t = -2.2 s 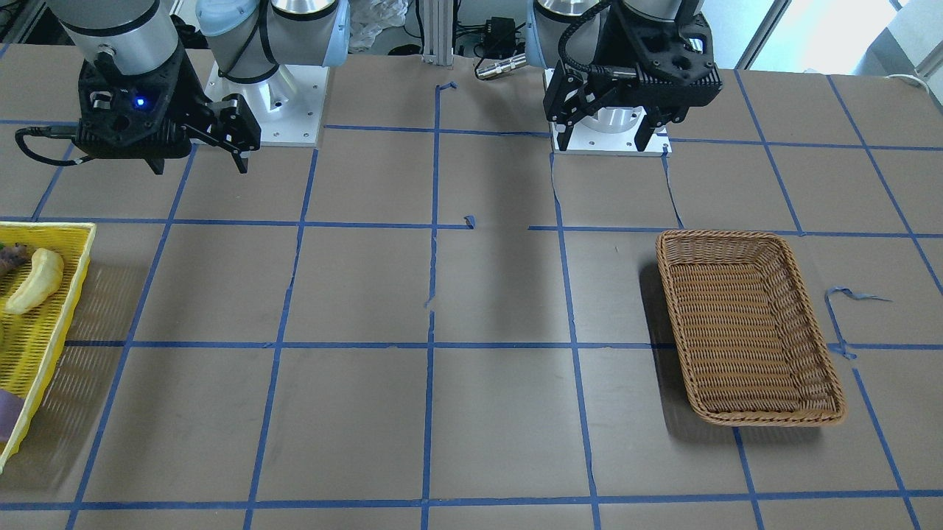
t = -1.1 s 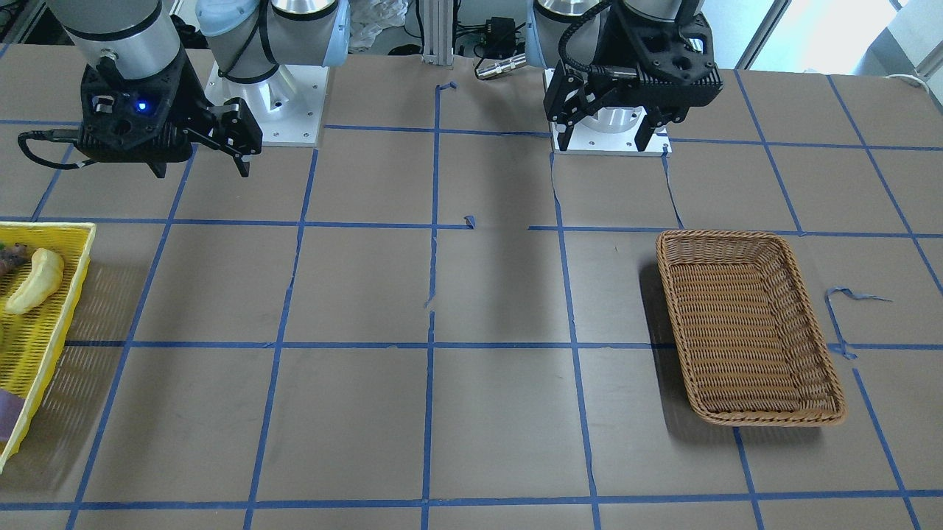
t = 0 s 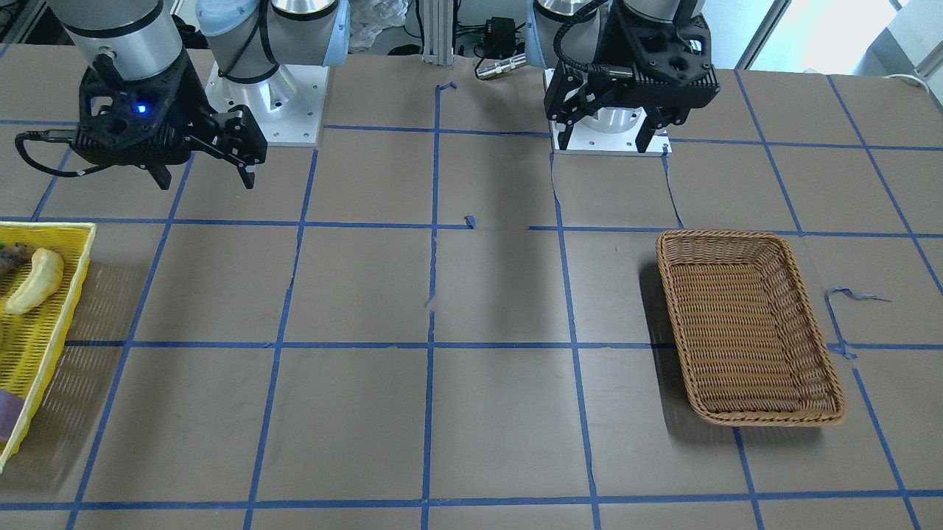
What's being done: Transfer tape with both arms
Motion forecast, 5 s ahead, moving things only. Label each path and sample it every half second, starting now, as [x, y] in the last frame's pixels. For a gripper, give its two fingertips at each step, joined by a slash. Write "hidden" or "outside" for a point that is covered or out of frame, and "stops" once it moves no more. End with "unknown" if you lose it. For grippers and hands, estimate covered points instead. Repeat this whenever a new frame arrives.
robot's left gripper: [636, 148]/[565, 146] [636, 148]/[565, 146] [637, 149]/[566, 146] [638, 149]/[566, 146] [650, 150]/[578, 149] [683, 169]/[608, 170] [673, 173]/[600, 174] stops
robot's right gripper: [248, 183]/[171, 184] [250, 184]/[173, 185] [240, 189]/[162, 192] [126, 222]/[45, 231] [1, 266]/outside outside [2, 319]/outside outside outside [68, 304]/[51, 306] [294, 302]/[278, 302]

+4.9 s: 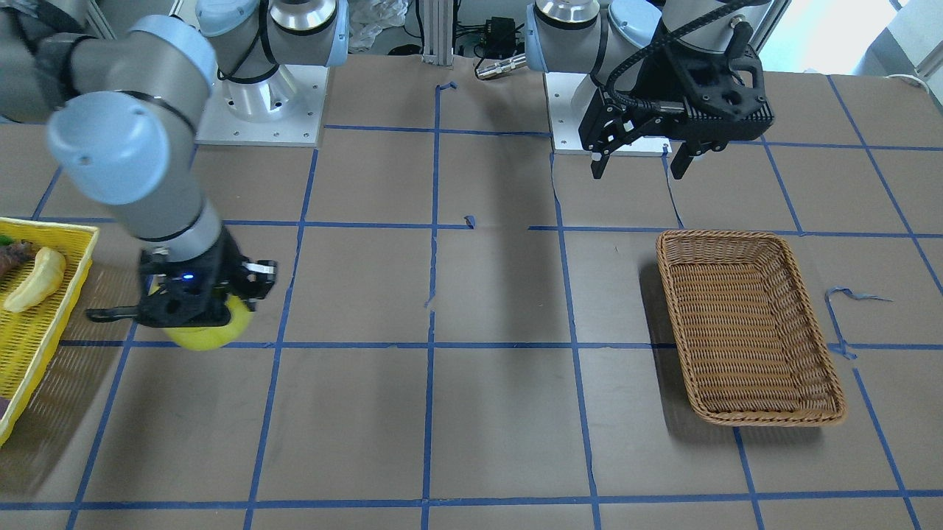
yellow tape roll: [206, 318] [333, 323] [422, 328] [427, 331] [430, 333] [433, 332] [442, 330] [452, 328] [550, 324] [648, 319] [745, 314]
robot's left gripper: [672, 174]/[599, 174] [683, 180]/[611, 181] [670, 197]/[602, 199] [633, 220]/[575, 223] [547, 253]/[499, 257] [482, 294]/[437, 305] [462, 315]/[433, 323] [487, 325]/[474, 326] [582, 317]/[568, 316] [720, 310]/[707, 306] [780, 315]/[756, 307]
robot's right gripper: [250, 304]/[234, 305] [421, 304]/[408, 304] [462, 323]/[449, 323] [479, 310]/[426, 308] [371, 294]/[305, 292] [309, 234]/[238, 235] [268, 228]/[194, 231] [247, 210]/[169, 211] [248, 187]/[169, 188] [250, 180]/[170, 182] [251, 173]/[171, 178]

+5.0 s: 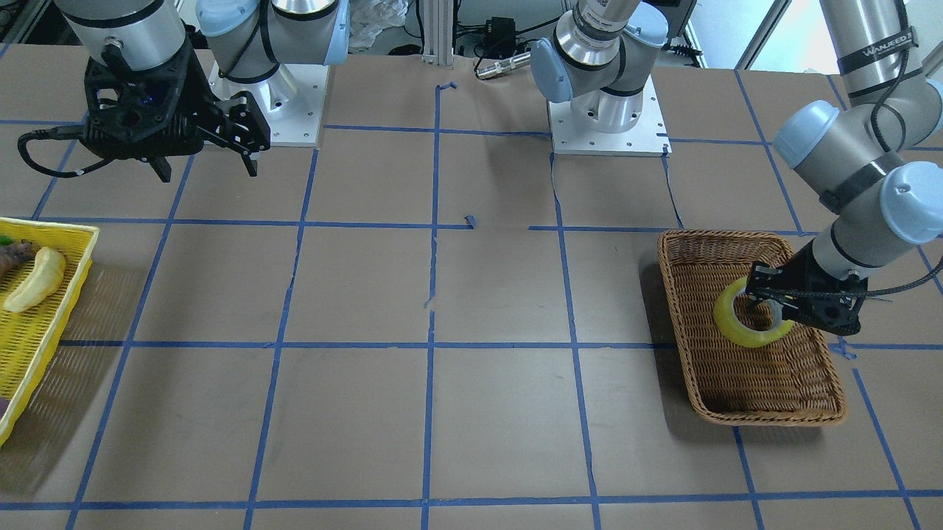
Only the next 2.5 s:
robot's left gripper: [780, 315]/[752, 306] [774, 304]/[713, 289] [706, 242]/[630, 230] [632, 185]/[553, 172] [656, 156]/[576, 149] [662, 153]/[584, 147]

